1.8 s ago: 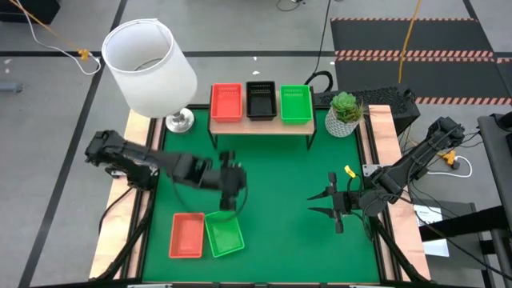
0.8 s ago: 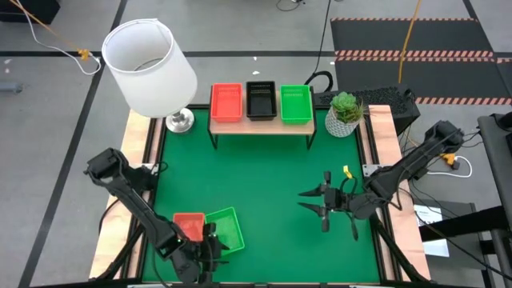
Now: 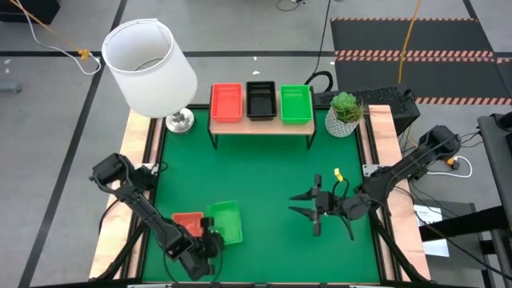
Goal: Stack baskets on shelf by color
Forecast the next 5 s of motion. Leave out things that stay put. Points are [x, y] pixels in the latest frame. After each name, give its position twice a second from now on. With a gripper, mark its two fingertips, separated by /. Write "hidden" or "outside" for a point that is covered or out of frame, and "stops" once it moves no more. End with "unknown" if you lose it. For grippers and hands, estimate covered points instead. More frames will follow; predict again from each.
green plastic basket: [225, 222] [240, 193] [245, 173] [246, 170] [249, 172] [248, 175] [256, 175] [275, 151] [295, 104] [298, 90] [297, 91]
robot's left gripper: [224, 244]/[224, 246] [237, 209]/[237, 209] [243, 193]/[243, 193] [243, 189]/[243, 189] [245, 191]/[245, 191] [247, 189]/[247, 192] [243, 184]/[244, 199] [235, 184]/[236, 195] [237, 185]/[238, 195] [241, 182]/[242, 191] [242, 184]/[243, 193]
robot's right gripper: [289, 206]/[290, 199] [266, 207]/[267, 200] [252, 197]/[253, 187] [248, 192]/[250, 182] [251, 190]/[251, 187] [252, 187]/[252, 187] [263, 193]/[263, 193] [283, 171]/[283, 171] [300, 123]/[300, 122] [305, 107]/[305, 106] [302, 105]/[302, 105]

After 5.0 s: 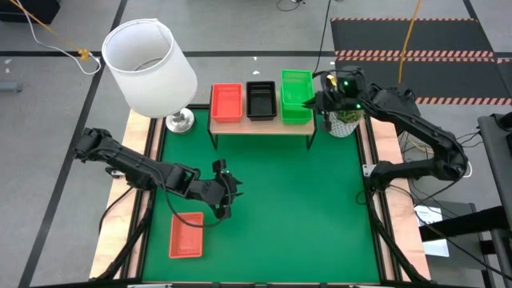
red plastic basket: [187, 235] [187, 235] [187, 235] [187, 235] [187, 235] [187, 235] [187, 235] [191, 227] [198, 212] [199, 208] [202, 192]
robot's left gripper: [242, 184]/[243, 193] [242, 184]/[243, 193] [243, 183]/[243, 192] [243, 183]/[243, 192] [239, 193]/[239, 203] [207, 234]/[207, 243] [186, 255]/[187, 263] [188, 251]/[188, 251] [198, 232]/[198, 232] [199, 227]/[199, 228] [199, 214]/[199, 214]
robot's right gripper: [302, 105]/[302, 105] [301, 108]/[301, 108] [300, 110]/[300, 109] [301, 112]/[301, 105] [312, 133]/[312, 124] [311, 178]/[310, 170] [308, 193]/[307, 184] stops

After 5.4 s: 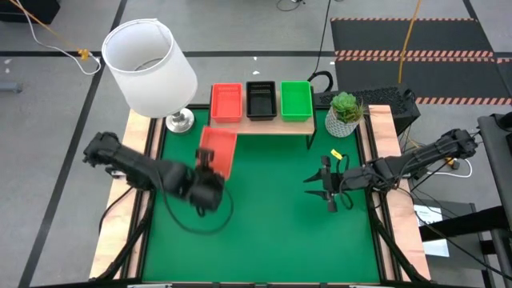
red plastic basket: [216, 153] [220, 106] [222, 88] [228, 93] [229, 94] [228, 95] [228, 99] stops
robot's left gripper: [214, 173]/[214, 173] [219, 127]/[219, 127] [221, 107]/[221, 107] [225, 109]/[225, 110] [225, 109]/[225, 110] [226, 110]/[226, 111] [226, 111]/[226, 114] [224, 103]/[225, 112] [217, 107]/[219, 116] [227, 148]/[228, 157] [224, 172]/[224, 173]
robot's right gripper: [304, 190]/[303, 182] [303, 189]/[302, 180] [303, 189]/[302, 180] [303, 189]/[302, 180] [303, 189]/[302, 180] [303, 189]/[302, 180] [303, 189]/[302, 180] [303, 189]/[302, 180] [305, 186]/[304, 177] [309, 176]/[309, 175] [315, 175]/[315, 175]

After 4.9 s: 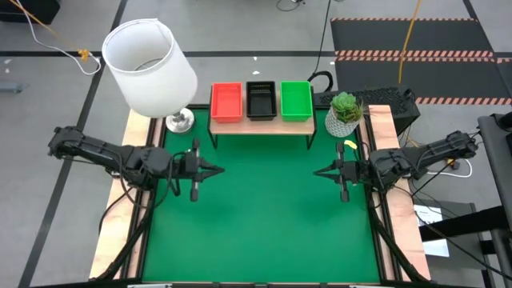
robot's left gripper: [226, 170]/[226, 170] [219, 178]/[219, 178] [213, 181]/[213, 182] [207, 183]/[206, 183] [204, 183]/[204, 183] [203, 182]/[203, 183] [203, 182]/[203, 182] [200, 180]/[200, 180] stops

